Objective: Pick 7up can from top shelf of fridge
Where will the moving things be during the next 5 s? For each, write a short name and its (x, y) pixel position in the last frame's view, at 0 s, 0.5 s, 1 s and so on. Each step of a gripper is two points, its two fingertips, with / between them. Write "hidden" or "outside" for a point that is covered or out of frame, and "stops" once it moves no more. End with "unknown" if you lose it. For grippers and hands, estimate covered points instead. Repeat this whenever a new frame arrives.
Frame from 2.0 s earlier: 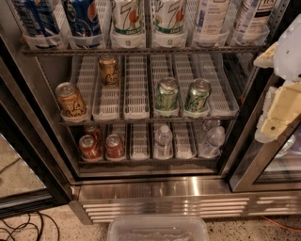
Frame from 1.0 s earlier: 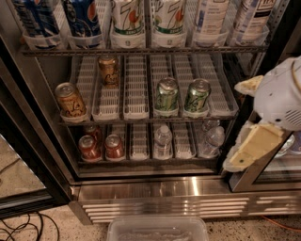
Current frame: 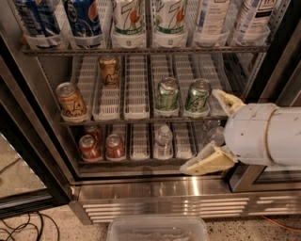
robot gripper with yellow fingers: (182, 170)/(214, 92) (168, 156)/(211, 80) (155, 142)/(209, 69) (145, 131)/(208, 61) (141, 128)/(208, 60) (148, 120)/(227, 69) (150, 105)/(243, 62) (123, 96)/(224, 51) (96, 92)/(198, 53) stops

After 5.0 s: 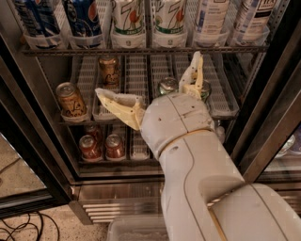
robot gripper with yellow fingers: (96, 90)/(198, 52) (98, 91)/(201, 54) (104, 96)/(212, 57) (138, 96)/(246, 64) (184, 91)/(286, 61) (187, 72)/(277, 41) (175, 56)/(264, 17) (170, 52)/(253, 7) (170, 47)/(246, 6) (162, 44)/(235, 9) (152, 42)/(223, 10)

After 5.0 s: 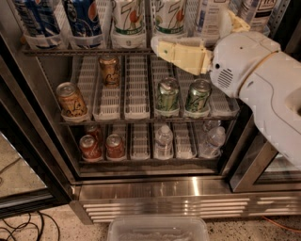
white 7up can: (169, 18) (169, 18) (169, 18) (170, 16) (170, 15) (170, 14) (170, 13) (170, 13) (169, 11) (169, 10) (174, 10)
robot gripper with yellow fingers: (152, 42)/(223, 10) (147, 41)/(216, 9) (146, 36)/(213, 7) (147, 28)/(205, 3) (148, 19)/(198, 0) (149, 16)/(197, 0) (149, 14)/(196, 0) (146, 15)/(192, 0) (144, 12)/(188, 0) (147, 10)/(186, 1) (152, 10)/(191, 4)

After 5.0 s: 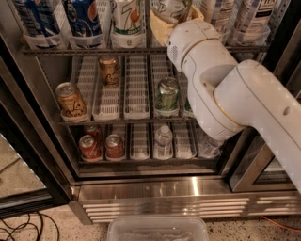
white 7up can: (174, 10) (174, 10) (175, 9) (176, 9) (178, 9) (180, 8) (196, 0) hidden hidden hidden (235, 120)
robot gripper with yellow fingers: (152, 10)/(191, 4) (152, 8)/(193, 4) (153, 6)/(196, 3) (153, 7)/(197, 4) (154, 7)/(199, 5) (155, 5)/(201, 3) (166, 0)/(217, 0) outside outside outside (202, 126)/(245, 111)

